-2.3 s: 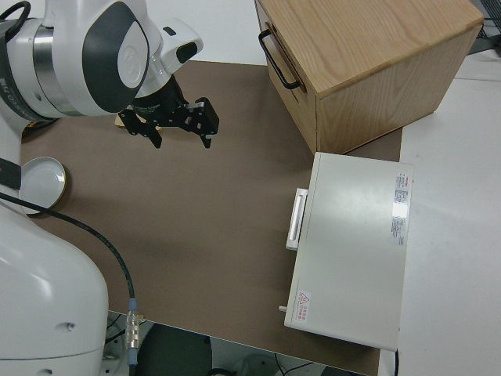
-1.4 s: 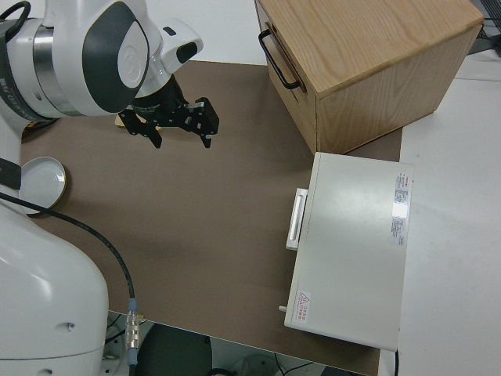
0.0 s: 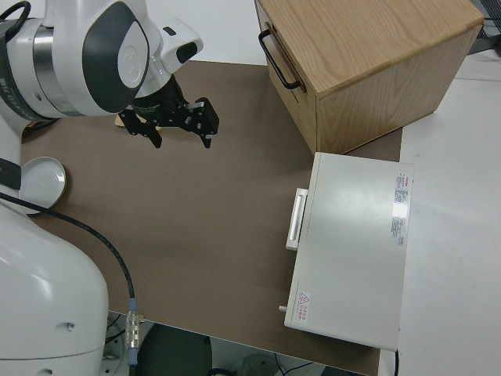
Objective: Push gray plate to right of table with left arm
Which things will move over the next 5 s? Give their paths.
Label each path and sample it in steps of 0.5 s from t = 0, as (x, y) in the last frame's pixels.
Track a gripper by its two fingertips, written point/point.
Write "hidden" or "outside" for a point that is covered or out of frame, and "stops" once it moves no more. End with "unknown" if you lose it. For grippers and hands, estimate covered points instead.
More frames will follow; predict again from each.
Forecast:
gray plate: (39, 186) (39, 186) (39, 186) (39, 186) (39, 186) (39, 186) (39, 186) (39, 186) (39, 186) (42, 186) (52, 189)
left black gripper: outside outside outside outside (22, 186)/(5, 195) (21, 186)/(8, 194) (19, 187)/(11, 192) (18, 187)/(14, 190) (18, 187)/(15, 190) (21, 188)/(17, 191) (31, 190)/(28, 193)

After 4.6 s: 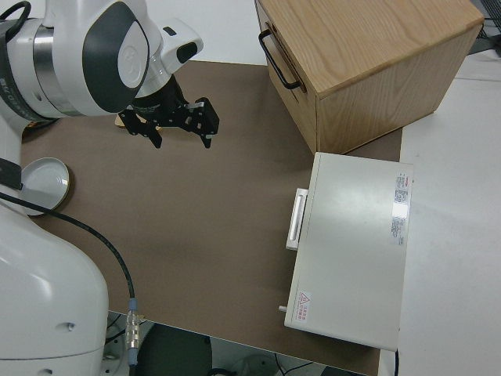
gray plate: (42, 186) (54, 189) (68, 193) (87, 199) (105, 203) (122, 205) (139, 207) (150, 209) (159, 211) (168, 212) (168, 212)
left black gripper: (21, 188)/(18, 191) (33, 191)/(30, 194) (46, 194)/(43, 197) (64, 201)/(62, 203) (81, 205)/(79, 208) (98, 209)/(95, 211) (114, 212)/(111, 214) (124, 214)/(121, 216) (133, 216)/(130, 218) (141, 218)/(138, 220) (145, 216)/(133, 220)

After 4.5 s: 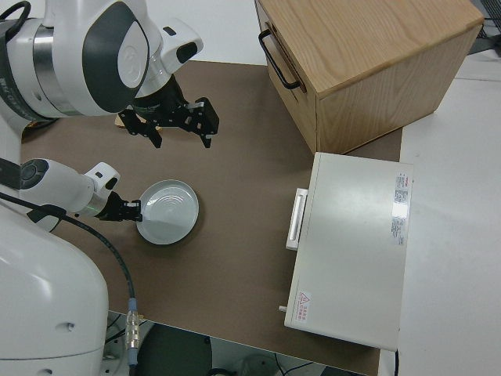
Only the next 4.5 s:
left black gripper: (141, 219)/(139, 220) (145, 216)/(134, 220) (149, 214)/(129, 220) (146, 208)/(119, 215) (130, 193)/(102, 199) (93, 177)/(65, 180) (47, 163)/(21, 166) outside outside outside

